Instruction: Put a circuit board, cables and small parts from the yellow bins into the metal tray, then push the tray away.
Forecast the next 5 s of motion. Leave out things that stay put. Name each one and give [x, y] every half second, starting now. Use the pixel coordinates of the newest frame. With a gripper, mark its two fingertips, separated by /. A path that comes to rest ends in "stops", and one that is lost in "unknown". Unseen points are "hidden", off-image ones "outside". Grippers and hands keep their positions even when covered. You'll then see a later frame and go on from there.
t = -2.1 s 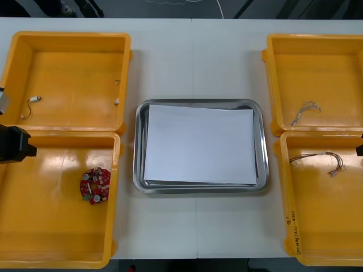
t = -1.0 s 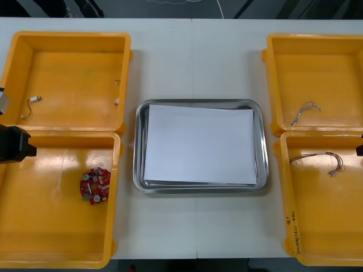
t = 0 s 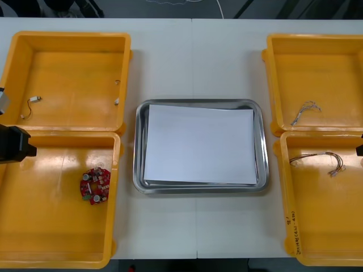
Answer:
robot's left gripper: [35, 153]/[14, 156] [35, 153]/[14, 156] [35, 153]/[14, 156] [35, 153]/[14, 156] [35, 153]/[14, 156] [37, 156]/[16, 159] [37, 158]/[16, 161] [52, 157]/[36, 152] [53, 158]/[40, 147] [70, 152]/[60, 138] [64, 164]/[59, 146]
robot's right gripper: [358, 153]/outside [358, 153]/outside [358, 153]/outside [358, 153]/outside [358, 153]/outside [358, 153]/outside [349, 160]/outside [343, 161]/[358, 163] [337, 166]/[350, 173] [331, 166]/[343, 173] [325, 170]/[337, 176]

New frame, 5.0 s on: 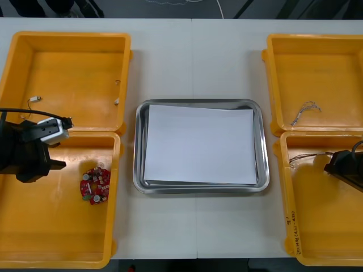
red round circuit board: [95, 186] [95, 186] [95, 186] [95, 186] [95, 186] [95, 186] [95, 186] [95, 188] [96, 187] [90, 182] [81, 173]
robot's left gripper: [64, 164]/[59, 146] [82, 181]/[78, 162] [86, 194]/[82, 176] [90, 199]/[85, 181] [88, 204]/[83, 186] [89, 207]/[85, 189] [89, 211]/[85, 193] [89, 205]/[87, 199] [89, 201]/[88, 199] [78, 195]/[77, 193] [67, 187]/[66, 185]
robot's right gripper: [325, 170]/[337, 176] [323, 171]/[334, 177] [327, 174]/[329, 175] [333, 170]/[333, 170] [342, 167]/[342, 168] [334, 160]/[349, 170] [323, 162]/[338, 172] [323, 163]/[339, 173] [327, 168]/[333, 172] [329, 169]/[331, 170] [342, 166]/[344, 167]

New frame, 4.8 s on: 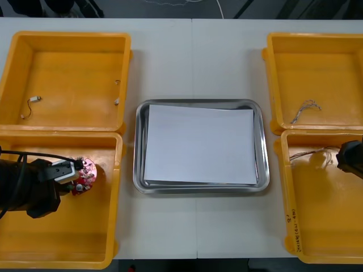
red round circuit board: [79, 176] [84, 167] [92, 158] [105, 151] [131, 151] [152, 151] [160, 154] [164, 160] [165, 162] [166, 163] [165, 165]
long multicoloured cable: [322, 155] [326, 154] [332, 169] [341, 185] [347, 193] [349, 197] stops
robot's left gripper: [67, 190]/[67, 188] [72, 181]/[72, 179] [74, 177]/[73, 175] [98, 169]/[97, 167] [126, 167]/[124, 166] [149, 170]/[147, 169] [160, 171]/[158, 170] [163, 178]/[162, 177] [166, 178]/[164, 177] [166, 178]/[164, 177] [173, 183]/[158, 173]
robot's right gripper: [339, 167]/[341, 168] [343, 165]/[345, 166] [358, 183]/[360, 184] outside outside outside [361, 197]/outside [357, 168]/outside [357, 173]/outside [348, 179]/[359, 197] [351, 185]/[362, 203]

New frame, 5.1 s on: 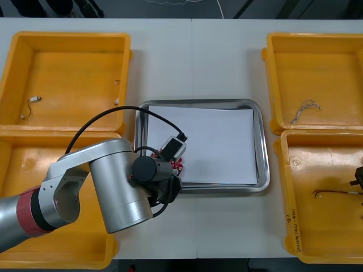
long multicoloured cable: [349, 198] [349, 198] [349, 198] [351, 197] [359, 192] [362, 195] [362, 198] hidden [330, 155] [288, 150] [257, 152]
robot's left gripper: [173, 183]/[158, 173] [174, 179]/[159, 169] [170, 166]/[153, 157] [151, 147]/[132, 141] [117, 121]/[97, 119] [78, 102]/[57, 106] [56, 103]/[35, 106] [47, 98]/[25, 100] [50, 95]/[29, 96] [45, 103]/[25, 106] [35, 108]/[15, 104]
robot's right gripper: [352, 186]/[362, 204] [346, 185]/[355, 204] [344, 185]/[353, 203] [348, 192]/[348, 192] [360, 186]/[360, 187] outside outside outside [323, 143]/[323, 143] [276, 145]/[277, 144] [247, 149]/[247, 149]

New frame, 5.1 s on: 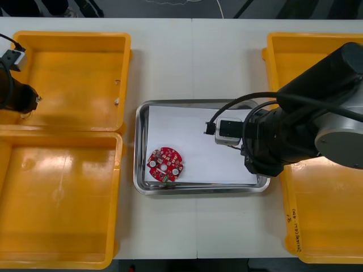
long multicoloured cable: [251, 152] [235, 159] [230, 162] stops
small white part with wire: [31, 106] [31, 106] [31, 106] [31, 106] [31, 106] [31, 106] [31, 106] hidden hidden hidden [75, 102]
robot's left gripper: [36, 108]/[16, 104] [41, 116]/[23, 113] [43, 118]/[25, 115] [44, 118]/[27, 115] [44, 119]/[27, 117] [38, 118]/[37, 118] [40, 118]/[39, 118] [47, 111]/[47, 111] [58, 106]/[58, 106] [78, 105]/[78, 105] [86, 104]/[75, 104]
robot's right gripper: [244, 149]/[244, 149] [231, 157]/[231, 156] [225, 167]/[225, 167] [220, 163]/[220, 162] [221, 171]/[220, 152] [226, 168]/[226, 150] [236, 150]/[242, 132] [242, 109]/[256, 95] [281, 85]/[301, 82] [321, 77]/[342, 80] [335, 92]/[356, 98]

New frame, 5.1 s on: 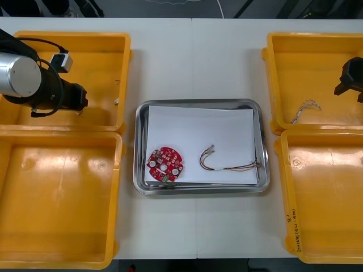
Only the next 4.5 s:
small white part with wire: [75, 102] [75, 102] [75, 102] [75, 102] [75, 102] [75, 102] [77, 101] [77, 101] [76, 102] [58, 88]
white twisted cable: [305, 110] [305, 110] [305, 110] [305, 110] [305, 110] [305, 110] [305, 111] [307, 111] [310, 109] [317, 104]
robot's left gripper: [88, 105]/[72, 104] [83, 103]/[66, 103] [70, 93]/[52, 93] [64, 89]/[47, 89] [69, 90]/[52, 88] [80, 97]/[64, 94] [83, 100]/[67, 97] [79, 95]/[76, 94] [77, 97]/[73, 97] [60, 83]/[56, 83]
robot's right gripper: [336, 94]/[357, 100] [332, 87]/[351, 95] [318, 83]/[334, 93] [306, 94]/[320, 105] [308, 90]/[322, 101] [305, 98]/[319, 108] [306, 104]/[315, 111] [310, 106]/[310, 106] [315, 100]/[315, 101] [325, 88]/[325, 88]

